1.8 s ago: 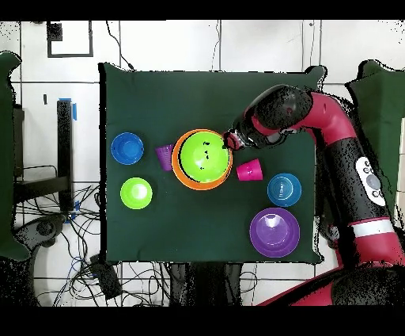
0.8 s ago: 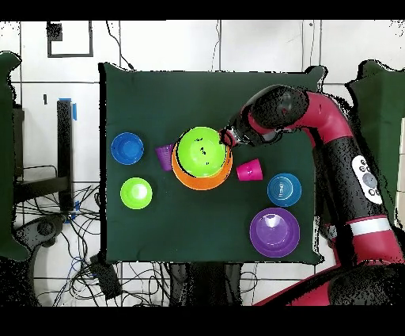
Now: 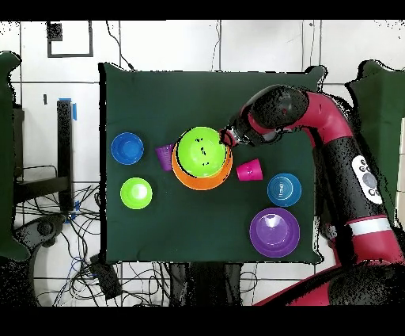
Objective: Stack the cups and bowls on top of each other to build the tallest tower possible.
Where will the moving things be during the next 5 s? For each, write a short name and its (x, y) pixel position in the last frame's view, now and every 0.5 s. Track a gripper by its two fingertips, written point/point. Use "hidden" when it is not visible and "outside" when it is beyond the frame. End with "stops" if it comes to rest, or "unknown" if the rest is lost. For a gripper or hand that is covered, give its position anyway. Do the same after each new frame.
gripper: (222, 141)/(222, 141) (222, 141)/(222, 141) (222, 141)/(222, 141) (221, 141)/(222, 141) (217, 144)/(226, 138) (215, 143)/(224, 138) (214, 145)/(223, 139) (216, 140)/(226, 134) (217, 137)/(227, 131) (211, 124)/(222, 117) (208, 104)/(220, 96)

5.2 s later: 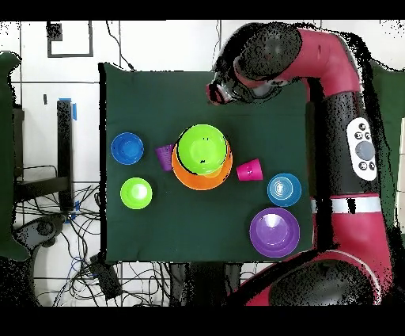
gripper: (214, 101)/(226, 94) (231, 94)/(244, 88) (240, 96)/(253, 90) (247, 103)/(258, 98) (248, 113)/(258, 109) (245, 122)/(254, 118) (249, 127)/(258, 121) (257, 124)/(265, 118) (255, 125)/(263, 120) (249, 130)/(256, 125) (248, 140)/(254, 136)

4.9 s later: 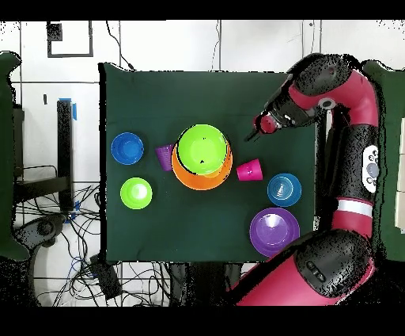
gripper: (248, 139)/(254, 135) (250, 143)/(256, 139) (255, 143)/(261, 139) (253, 144)/(259, 141) (249, 147)/(255, 143) (248, 148)/(254, 145) (248, 148)/(254, 145) (250, 150)/(256, 146) (259, 151)/(266, 147) (270, 152)/(277, 149) (275, 157)/(281, 154)

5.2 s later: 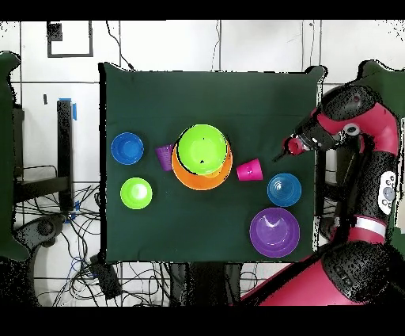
pink cup: (250, 171) (250, 171) (250, 171) (249, 171) (246, 172) (243, 173) (241, 175) (240, 177) (238, 180) (236, 183) (236, 184)
gripper: (274, 160)/(280, 157) (267, 164)/(272, 160) (257, 168)/(262, 164) (252, 167)/(257, 163) (248, 165)/(253, 161) (246, 165)/(250, 161) (244, 167)/(249, 162) (243, 168)/(248, 164) (238, 171)/(242, 167) (231, 172)/(235, 167) (234, 171)/(239, 167)

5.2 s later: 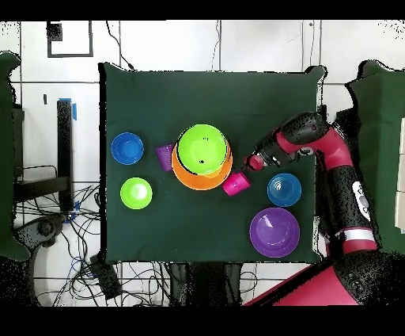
gripper: (236, 172)/(240, 167) (239, 172)/(243, 167) (242, 175)/(247, 171) (242, 179)/(247, 174) (240, 181)/(244, 176) (239, 183)/(244, 178) (242, 189)/(247, 184) (250, 196)/(255, 191) (250, 197)/(255, 191) (246, 192)/(252, 186) (246, 191)/(251, 186)

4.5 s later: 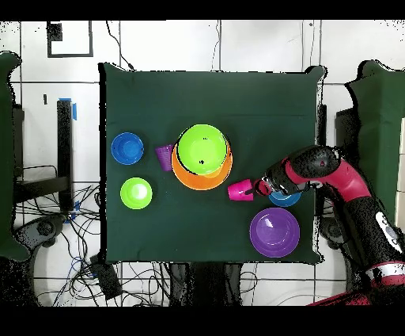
pink cup: (240, 191) (240, 191) (240, 191) (240, 191) (239, 191) (241, 191) (247, 190) (259, 177) (261, 156) (259, 136) (257, 126)
gripper: (246, 192)/(252, 186) (245, 191)/(251, 186) (241, 195)/(246, 189) (233, 199)/(238, 194) (234, 197)/(234, 197) (234, 197)/(234, 197) (242, 196)/(242, 196) (255, 186)/(255, 186) (258, 160)/(258, 160) (256, 142)/(256, 142) (258, 129)/(258, 129)

